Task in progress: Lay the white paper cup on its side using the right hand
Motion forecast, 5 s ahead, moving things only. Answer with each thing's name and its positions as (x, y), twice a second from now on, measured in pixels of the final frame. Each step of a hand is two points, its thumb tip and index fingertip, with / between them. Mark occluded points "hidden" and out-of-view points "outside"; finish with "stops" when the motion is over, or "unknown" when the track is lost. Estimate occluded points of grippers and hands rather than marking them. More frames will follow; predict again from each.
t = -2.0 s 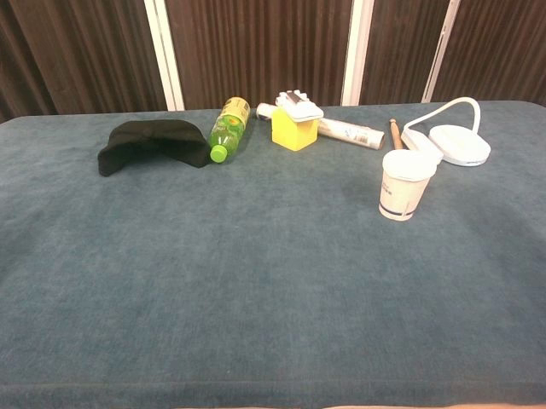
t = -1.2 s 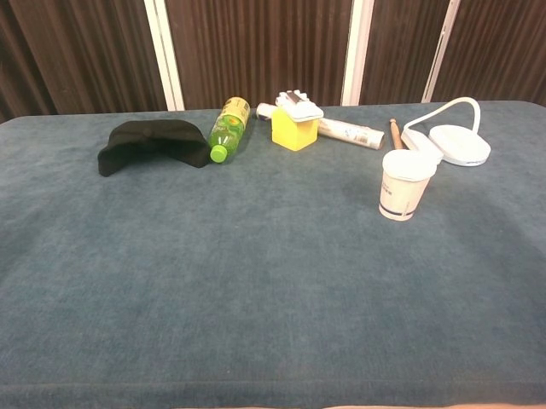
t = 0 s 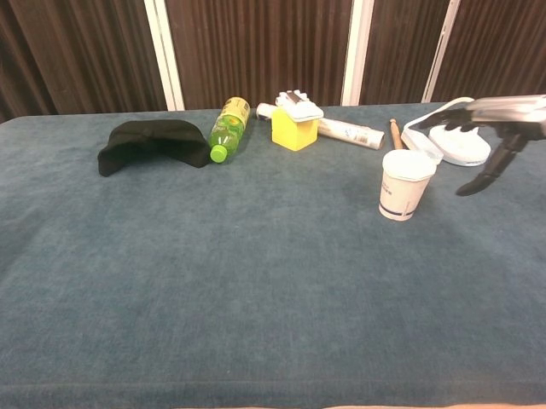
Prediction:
white paper cup: (404, 184) (404, 184) (404, 185) (405, 182) (409, 171) (418, 155) (398, 171) (373, 192) (361, 189) stops
right robot hand: (457, 193)/(418, 128) (431, 193)/(396, 141) (422, 191)/(394, 150) (416, 190)/(394, 152) (419, 181)/(395, 146) (429, 167)/(396, 139) (410, 183)/(376, 157) (390, 202)/(347, 161) (385, 197)/(335, 143) (393, 183)/(358, 123) (404, 199)/(374, 159)

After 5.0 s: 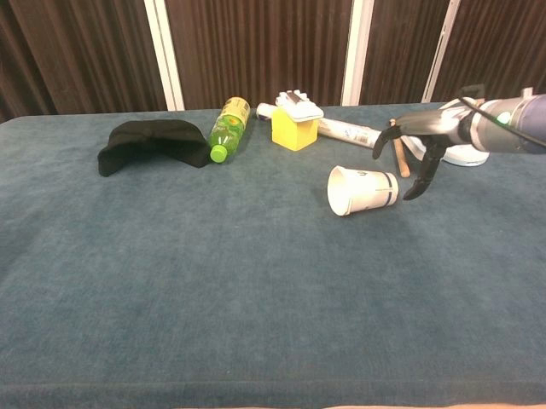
white paper cup: (362, 191) (362, 191) (362, 191) (361, 189) (363, 185) (372, 150) (378, 148) (369, 164) (364, 172) (359, 176) (351, 182)
right robot hand: (405, 199)/(375, 158) (391, 208)/(363, 169) (387, 207)/(366, 173) (387, 201)/(368, 173) (387, 197)/(369, 170) (403, 155)/(375, 130) (404, 138)/(370, 124) (395, 154)/(363, 140) (389, 162)/(357, 148) (385, 166)/(350, 151) (369, 171)/(309, 146)

